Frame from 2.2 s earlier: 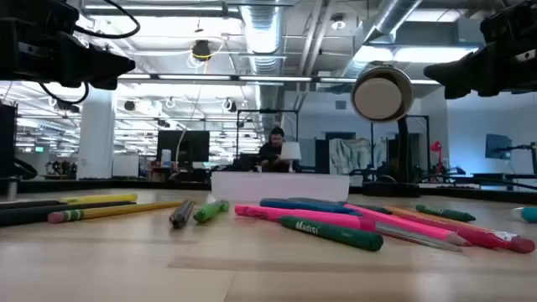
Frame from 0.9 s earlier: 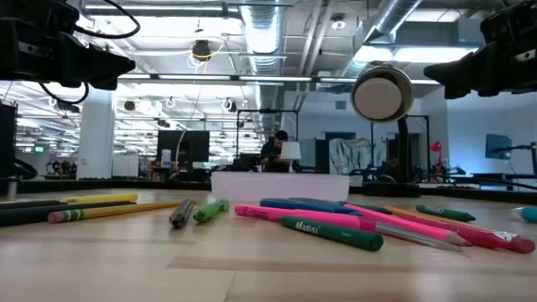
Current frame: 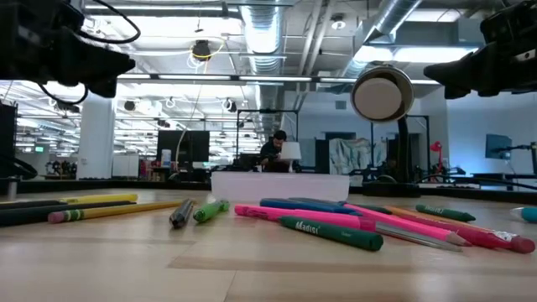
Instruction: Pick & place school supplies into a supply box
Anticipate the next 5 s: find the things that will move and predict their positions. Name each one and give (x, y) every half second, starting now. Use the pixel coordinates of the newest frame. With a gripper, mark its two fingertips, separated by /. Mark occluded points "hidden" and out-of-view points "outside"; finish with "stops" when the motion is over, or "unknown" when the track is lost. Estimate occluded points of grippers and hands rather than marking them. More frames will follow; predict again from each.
robot's left gripper: (136, 62)/(132, 58) (141, 70)/(140, 62) (145, 78)/(145, 70) (141, 36)/(139, 28) (125, 4)/outside outside outside outside outside outside outside
robot's right gripper: (425, 72)/(425, 72) (425, 59)/(425, 59) outside outside outside outside outside outside outside outside (447, 46)/(447, 46)

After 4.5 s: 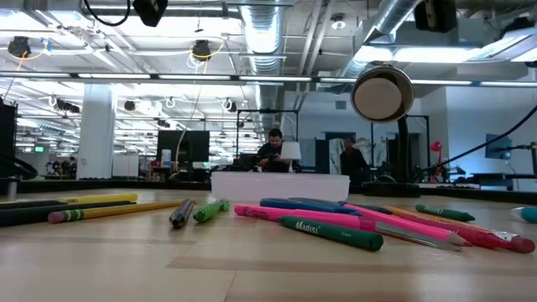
dark green crayon: (446, 213) (446, 213) (446, 213) (446, 213) (446, 213) (446, 213) (446, 213) (449, 213) (451, 206) (438, 195) (378, 178)
robot's left gripper: outside outside outside outside outside (186, 4)/outside (185, 6)/outside (186, 6)/outside (186, 8)/(185, 1) stops
robot's right gripper: outside (447, 46)/(447, 46) (479, 109)/(483, 112) (430, 168)/(455, 175) (426, 189)/(444, 192) (439, 205)/(456, 206) (440, 228)/(458, 229) (457, 230)/(459, 230) (453, 223)/(454, 223) (440, 196)/(440, 196) (341, 133)/(341, 133)

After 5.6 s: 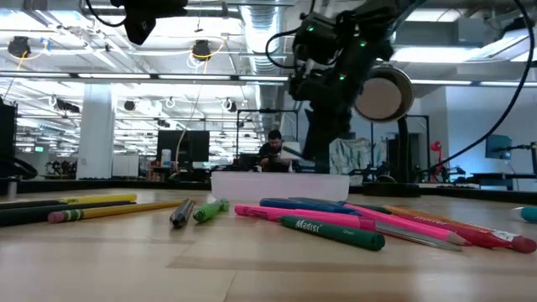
robot's left gripper: (188, 13)/(188, 7) (185, 19)/(185, 13) (139, 77)/(141, 70) (113, 131)/(115, 126) (90, 177)/(94, 175) (88, 178)/(99, 171) (83, 194)/(93, 189) (79, 206)/(89, 204) (85, 206)/(90, 205) (96, 205)/(97, 205) (114, 203)/(112, 204)
robot's right gripper: (303, 159)/(303, 159) (300, 155)/(304, 156) (305, 77)/(309, 83) (350, 40)/(355, 47) (359, 39)/(364, 46) stops

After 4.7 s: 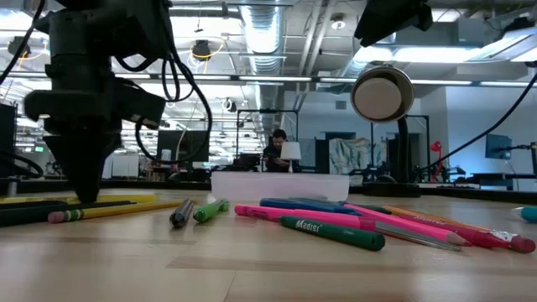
yellow pen: (82, 200) (101, 199) (150, 169) (242, 118) (255, 154) hidden hidden hidden hidden hidden hidden
robot's left gripper: (103, 205)/(102, 205) (121, 199)/(119, 199) (165, 163)/(164, 162) (248, 122)/(249, 121) (259, 152)/(260, 151) (259, 152)/(264, 148) (265, 107)/(268, 96) (271, 93)/(274, 82) stops
robot's right gripper: (357, 38)/(362, 45) (357, 38)/(362, 45) (358, 37)/(363, 44) (362, 30)/(367, 39) (369, 23)/(374, 33) (379, 26)/(384, 36) (506, 41)/(521, 55) outside outside outside outside

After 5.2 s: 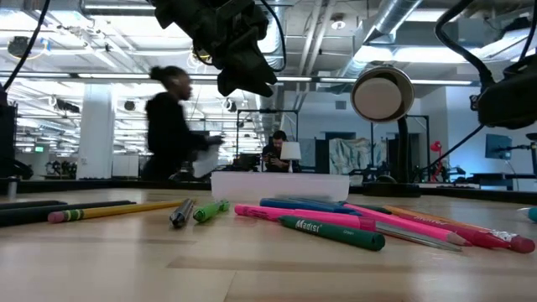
teal marker: (534, 214) (529, 215) (529, 215) (529, 215) (525, 203) (461, 163) (382, 125) (314, 124) (297, 154) (291, 175) (290, 186)
robot's left gripper: (270, 93)/(274, 82) (271, 92)/(274, 80) (268, 94)/(271, 83) (267, 95)/(270, 84) (266, 96)/(269, 85) (230, 113)/(231, 102) (208, 83)/(208, 73) (160, 39)/(163, 28) (137, 37)/(141, 26) (126, 44)/(129, 36) (70, 54)/(62, 43)
robot's right gripper: outside outside outside outside outside (508, 161)/(515, 163) (353, 125)/(356, 127) (299, 115)/(301, 116) (288, 153)/(289, 153) (285, 151)/(288, 152) (290, 90)/(292, 96)

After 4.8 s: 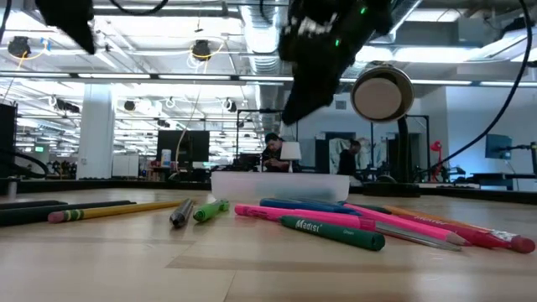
grey pen: hidden hidden hidden hidden hidden hidden hidden hidden (8, 200) (4, 200) (28, 176)
robot's left gripper: (87, 54)/(84, 44) (40, 63)/(32, 53) outside outside outside outside outside outside outside outside outside
robot's right gripper: (283, 118)/(285, 122) (312, 64)/(314, 71) (339, 48)/(341, 56) (344, 53)/(346, 60) stops

